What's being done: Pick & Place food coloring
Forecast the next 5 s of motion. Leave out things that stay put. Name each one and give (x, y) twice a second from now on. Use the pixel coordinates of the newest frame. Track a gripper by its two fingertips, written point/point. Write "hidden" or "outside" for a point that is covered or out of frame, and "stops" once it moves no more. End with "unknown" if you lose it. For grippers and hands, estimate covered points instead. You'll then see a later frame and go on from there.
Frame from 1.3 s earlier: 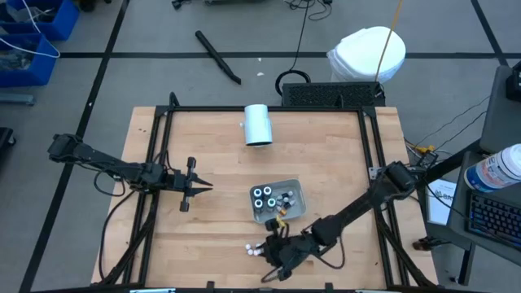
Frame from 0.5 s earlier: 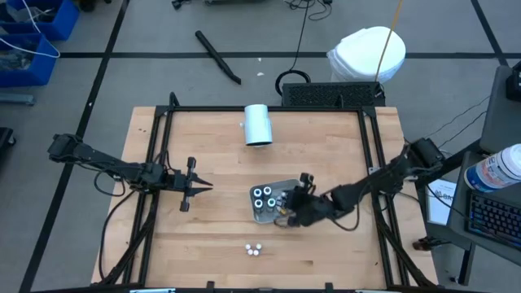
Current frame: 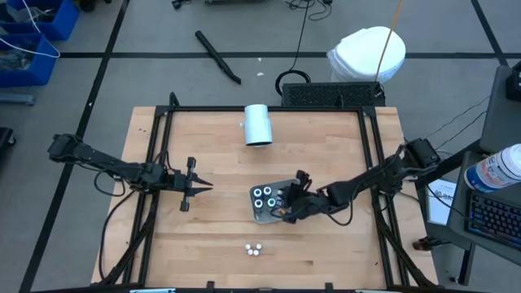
robot's left gripper: (214, 186)/(214, 189) (214, 186)/(214, 189) (214, 186)/(214, 189) (214, 186)/(214, 189) (214, 186)/(214, 189) (212, 198)/(210, 201) (227, 219)/(227, 219) (251, 219)/(251, 219) (253, 212)/(253, 213) (254, 203)/(254, 203) (254, 196)/(254, 196)
robot's right gripper: (278, 193)/(279, 190) (279, 193)/(280, 190) (280, 193)/(281, 190) (282, 192)/(283, 190) (278, 195)/(281, 189) (279, 193)/(281, 187) (296, 182)/(296, 182) (310, 177)/(310, 177) (310, 183)/(310, 183) (302, 193)/(302, 193) (300, 201)/(300, 201)

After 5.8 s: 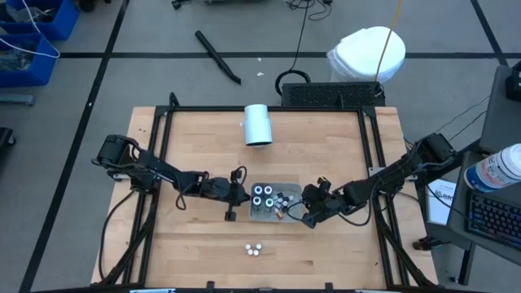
robot's left gripper: (254, 199)/(254, 199) (254, 199)/(254, 199) (251, 201)/(251, 204) (249, 201)/(248, 204) (242, 200)/(242, 204) (244, 213)/(243, 215) (242, 235)/(242, 235) (224, 212)/(224, 212) (226, 211)/(226, 212) (242, 230)/(242, 232) (246, 240)/(242, 249)
robot's right gripper: (300, 201)/(300, 201) (300, 200)/(300, 200) (300, 201)/(300, 201) (301, 201)/(301, 201) (309, 199)/(309, 199) (310, 200)/(310, 200) (312, 207)/(312, 207) (317, 200)/(317, 200) stops

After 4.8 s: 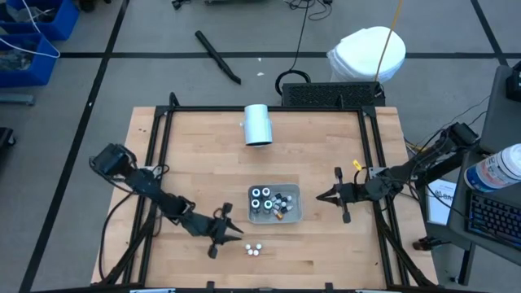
white-capped yellow food coloring bottle: (248, 247) (248, 247) (248, 247) (248, 247) (248, 247) (249, 247) (250, 247) (251, 246) (257, 243) (264, 240) (286, 230)
robot's left gripper: (245, 233)/(243, 239) (247, 239)/(242, 249) (246, 240)/(241, 251) (247, 241)/(242, 252) (251, 240)/(246, 251) (252, 240)/(248, 250) (252, 240)/(248, 249) (252, 244)/(250, 247) (254, 239)/(253, 242) (260, 237)/(259, 241) (292, 225)/(292, 228)

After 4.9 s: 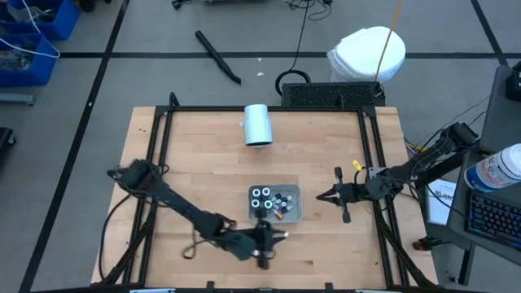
white-capped yellow food coloring bottle: (285, 234) (291, 214) hidden hidden hidden (282, 216) stops
robot's left gripper: (287, 231)/(287, 235) (292, 210)/(293, 213) (289, 206)/(290, 209) (290, 209)/(292, 215) (291, 224)/(292, 233) (249, 229)/(249, 229) (247, 238)/(246, 238) (233, 227)/(232, 228) (235, 223)/(234, 226) stops
robot's right gripper: (316, 198)/(316, 197) (316, 198)/(316, 198) (316, 198)/(316, 198) (316, 198)/(316, 198) (316, 198)/(316, 198) (316, 198)/(316, 198) (316, 197)/(316, 197) (314, 197)/(314, 197) (285, 230)/(285, 230) (262, 254)/(261, 250) (260, 262)/(254, 255)

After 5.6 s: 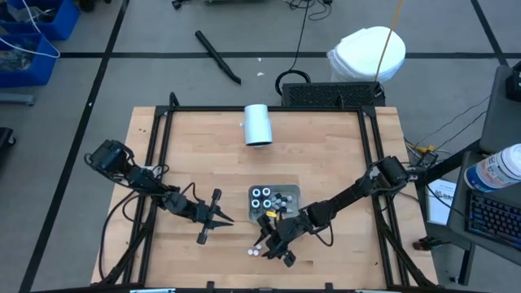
white-capped green food coloring bottle: (258, 247) (258, 247) (258, 247) (259, 249) (263, 247) (272, 230) (277, 210) (277, 202) stops
robot's right gripper: (260, 255)/(254, 245) (259, 258)/(253, 248) (258, 253)/(253, 243) (260, 254)/(257, 248) (260, 252)/(258, 249) (269, 237)/(268, 234) (279, 201)/(279, 198) (281, 199)/(281, 196) (281, 199)/(281, 196) (280, 200)/(280, 193) (273, 208)/(273, 201)

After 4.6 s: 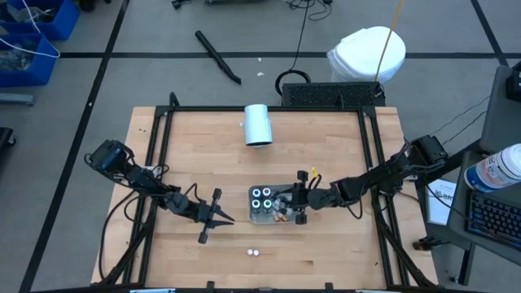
robot's left gripper: (236, 222)/(235, 225) (236, 222)/(235, 225) (237, 221)/(236, 223) (240, 213)/(239, 216) (238, 216)/(238, 219) (239, 216)/(238, 219) (239, 214)/(239, 217) (250, 213)/(249, 215) (249, 211)/(248, 214) (248, 238)/(248, 239) (249, 244)/(244, 256)
robot's right gripper: (280, 200)/(281, 193) (270, 213)/(270, 208) (254, 248)/(254, 248) (258, 247)/(258, 247) (306, 205)/(306, 205) (325, 197)/(325, 197) (324, 190)/(324, 190) stops

